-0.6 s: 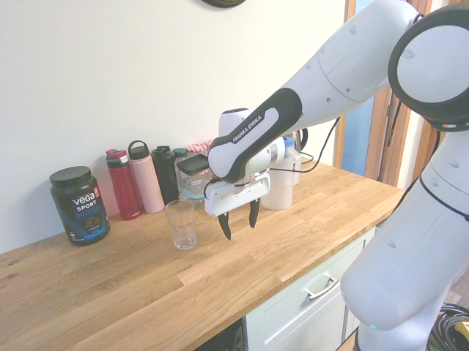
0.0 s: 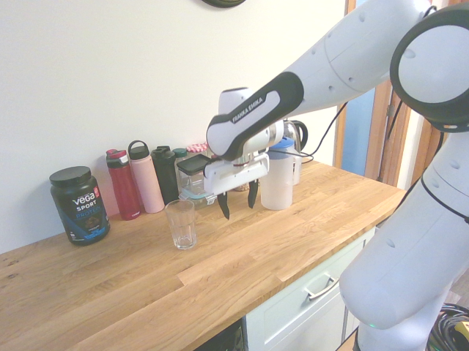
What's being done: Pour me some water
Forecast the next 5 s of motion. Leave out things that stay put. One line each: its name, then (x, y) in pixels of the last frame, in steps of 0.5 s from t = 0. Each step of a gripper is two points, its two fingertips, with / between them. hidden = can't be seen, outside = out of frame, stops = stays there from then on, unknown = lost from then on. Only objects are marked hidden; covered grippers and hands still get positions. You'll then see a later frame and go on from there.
translucent pitcher with blue lid: (278, 173) (278, 173) (278, 173) (278, 173) (278, 173) (278, 173) (276, 175) (276, 171) (267, 154) (237, 161) (222, 181)
robot gripper: (228, 219)/(251, 208) (250, 197)/(272, 187) (272, 174)/(293, 166) (287, 160)/(306, 152) (287, 163)/(304, 154) (287, 167)/(301, 156) (289, 166)/(297, 160) (290, 161)/(298, 155) (282, 142)/(289, 137) (252, 145)/(258, 139) (234, 162)/(238, 155)

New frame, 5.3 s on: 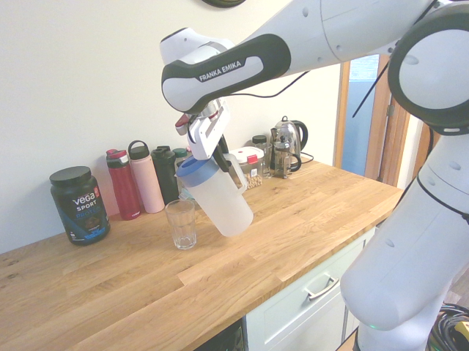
translucent pitcher with blue lid: (216, 193) (220, 193) (224, 196) (226, 195) (228, 194) (228, 190) (226, 183) (223, 176) (250, 173) (267, 169) (266, 167)
robot gripper: (226, 172)/(230, 165) (227, 168)/(230, 161) (228, 169)/(230, 162) (228, 168)/(229, 162) (228, 167)/(229, 161) (228, 164)/(229, 158) (229, 157)/(230, 151) (230, 150)/(231, 144) (262, 152)/(265, 147) (282, 155)/(287, 150) (281, 158)/(289, 152)

